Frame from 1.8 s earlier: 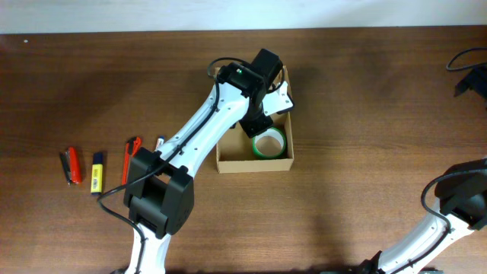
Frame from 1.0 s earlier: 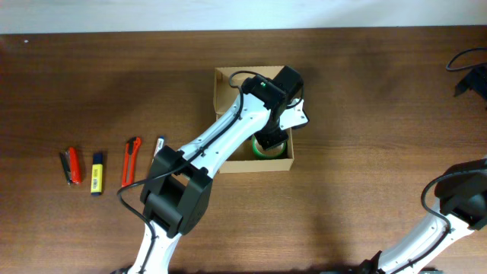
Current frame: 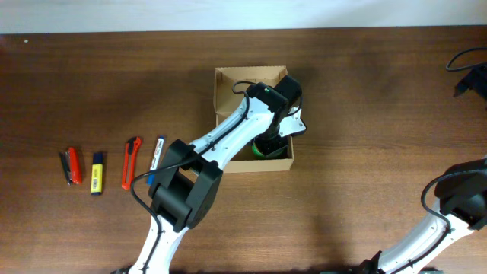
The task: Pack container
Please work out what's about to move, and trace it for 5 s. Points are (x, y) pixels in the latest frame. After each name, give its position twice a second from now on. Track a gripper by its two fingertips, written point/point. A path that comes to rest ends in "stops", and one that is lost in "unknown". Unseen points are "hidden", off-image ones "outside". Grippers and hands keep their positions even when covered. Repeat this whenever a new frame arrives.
robot's left gripper: (268, 146)/(269, 147) (265, 141)/(272, 153) (270, 137)/(270, 137) (220, 88)/(220, 89) (78, 115)/(98, 116) (65, 157)/(89, 150) (59, 180)/(79, 169) (51, 168)/(73, 157) (60, 173)/(81, 163) (64, 176)/(82, 167) (69, 172)/(76, 169)

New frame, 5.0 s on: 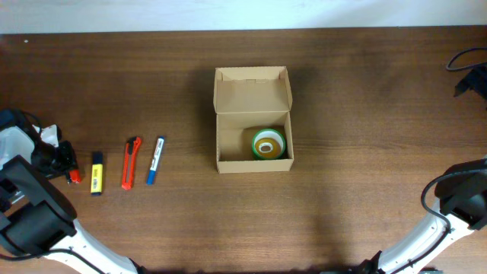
red and black stapler: (71, 165) (65, 147) (147, 93) (220, 69) (244, 88) (242, 105) (242, 118) (242, 130) (238, 139) (233, 145) (227, 143)
robot's left gripper: (69, 172)/(76, 169) (64, 146)/(71, 143) (114, 51)/(122, 53) (231, 69)/(235, 77) (233, 82)/(241, 87) (229, 103)/(237, 104) (236, 114)/(245, 115) (237, 130)/(245, 130) (233, 139)/(240, 139) (228, 143)/(236, 143) (222, 140)/(230, 140)

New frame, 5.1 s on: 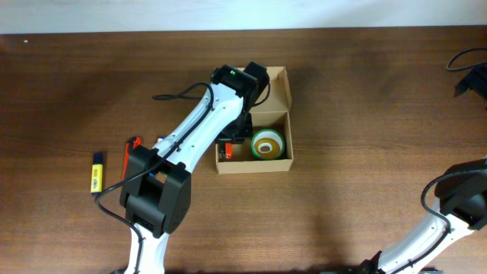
robot's left gripper: (222, 142)/(229, 141) (225, 143)/(233, 143) (226, 145)/(233, 146) (226, 145)/(233, 145) (222, 149)/(229, 149) (219, 148)/(233, 148) (226, 147)/(227, 147) (226, 130)/(226, 130) (201, 66)/(201, 66) (92, 132)/(115, 127) (114, 166)/(132, 162)

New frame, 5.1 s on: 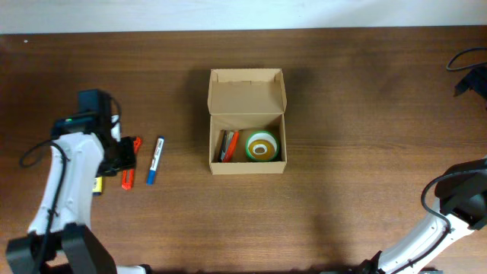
yellow highlighter with dark cap: (97, 174) (97, 174) (97, 174) (97, 174) (97, 174) (94, 154) (107, 120) (194, 85) (229, 105) (230, 129) (230, 142)
robot's left gripper: (108, 171)/(126, 166) (84, 171)/(102, 166) (88, 166)/(102, 164) (89, 172)/(103, 170) (94, 173)/(107, 171) (97, 167)/(100, 166) (104, 99)/(108, 97) (204, 65)/(209, 66) (232, 95)/(236, 96) (228, 122)/(232, 122) (228, 133)/(232, 133)

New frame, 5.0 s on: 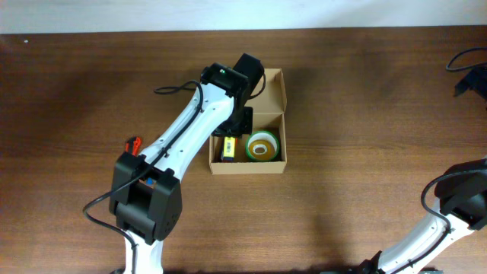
yellow highlighter with dark cap: (230, 142) (226, 148) (223, 150) (220, 152) (218, 152) stops
robot's left gripper: (228, 133)/(232, 133) (224, 141)/(228, 141) (222, 141)/(226, 141) (215, 148)/(219, 147) (214, 149)/(218, 149) (211, 149)/(221, 149) (216, 148)/(217, 148) (224, 115)/(224, 115) (150, 68)/(154, 68) (95, 149)/(110, 145) (105, 153)/(116, 152)

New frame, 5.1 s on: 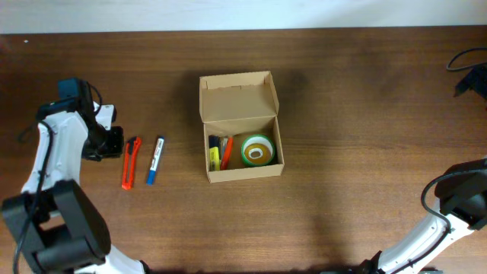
orange utility knife: (131, 162) (131, 162) (131, 162) (130, 162) (122, 146) (130, 101) (196, 90) (236, 112) (240, 140) (242, 150) (243, 155)
robot's left gripper: (107, 155)/(119, 154) (110, 161)/(126, 160) (121, 164)/(136, 164) (125, 168)/(134, 168) (124, 160)/(127, 160) (113, 105)/(116, 106) (198, 81)/(200, 84) (245, 121)/(246, 124) (237, 141)/(238, 144) (230, 146)/(231, 149) (235, 148)/(236, 151)

